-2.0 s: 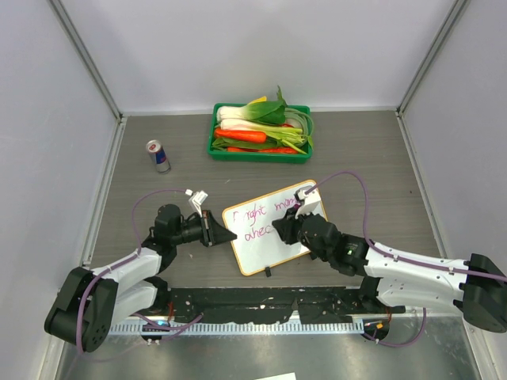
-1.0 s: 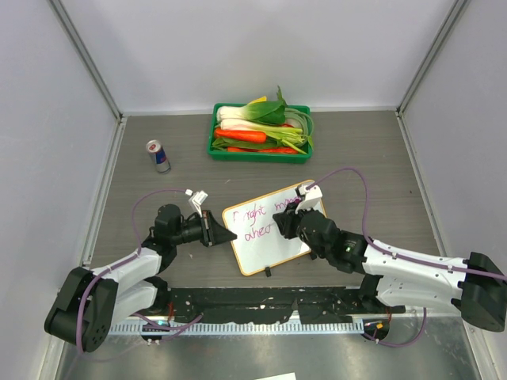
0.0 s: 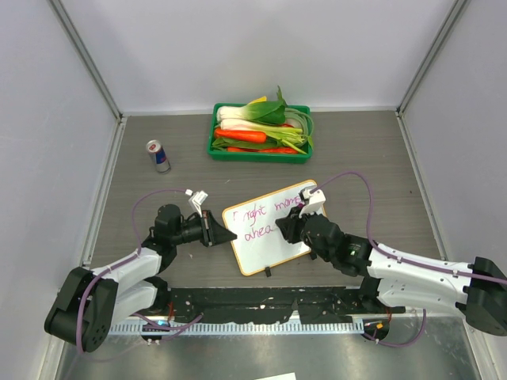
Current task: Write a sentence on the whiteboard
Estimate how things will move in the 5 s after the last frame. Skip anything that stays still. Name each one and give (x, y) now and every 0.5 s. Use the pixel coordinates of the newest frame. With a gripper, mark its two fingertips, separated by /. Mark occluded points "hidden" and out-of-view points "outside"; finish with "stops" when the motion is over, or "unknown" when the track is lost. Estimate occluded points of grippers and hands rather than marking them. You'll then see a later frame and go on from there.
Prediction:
white marker with pink cap: (288, 216) (290, 212) (292, 210) (289, 211) (289, 213) (290, 214) (291, 215) (292, 215) (293, 212) (294, 208) (291, 203)
robot's right gripper: (278, 220)/(282, 219) (281, 214)/(284, 213) (282, 212)/(286, 212) (280, 214)/(284, 213) (279, 216)/(283, 215) (280, 217)/(283, 216) (281, 219)/(285, 218) (283, 218)/(286, 217) (285, 217)/(289, 216) (284, 209)/(288, 208) (282, 204)/(286, 203)

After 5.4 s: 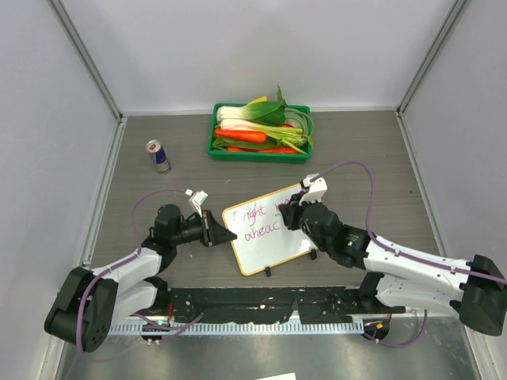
white marker with pink cap: (291, 203) (292, 209) (293, 211) (295, 214) (295, 214) (298, 211) (302, 210) (301, 212) (308, 213) (312, 219) (319, 231)
robot's left gripper: (235, 235)/(236, 235) (235, 235)/(236, 235) (235, 235)/(236, 235) (235, 235)/(236, 235) (235, 235)/(236, 235) (235, 235)/(236, 235) (235, 235)/(236, 235) (235, 235)/(236, 235) (235, 235)/(236, 235) (232, 236)/(238, 237) (223, 220)/(235, 224)
robot's right gripper: (281, 205)/(285, 205) (283, 211)/(286, 211) (284, 215)/(287, 214) (285, 217)/(288, 217) (286, 217)/(289, 217) (287, 214)/(291, 214) (292, 212)/(296, 212) (291, 215)/(295, 214) (296, 215)/(300, 214) (299, 221)/(302, 221) (305, 234)/(308, 235)

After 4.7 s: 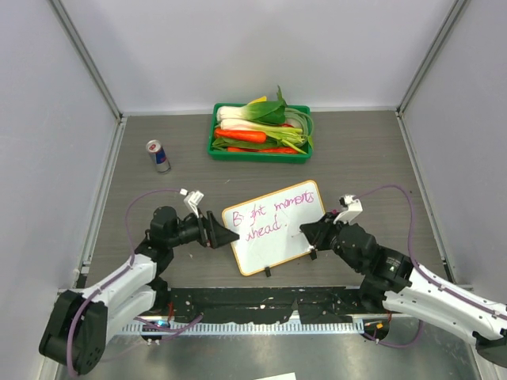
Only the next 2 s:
white marker with pink cap: (315, 223) (322, 239) (328, 255) (330, 261) (330, 261)
robot's left gripper: (227, 231)/(238, 235) (215, 209)/(229, 211) (211, 209)/(226, 207) (208, 204)/(225, 199) (185, 188)/(208, 177)
robot's right gripper: (302, 226)/(305, 226) (308, 245)/(311, 246) (313, 252)/(325, 259) (315, 242)/(335, 251) (297, 202)/(326, 205)

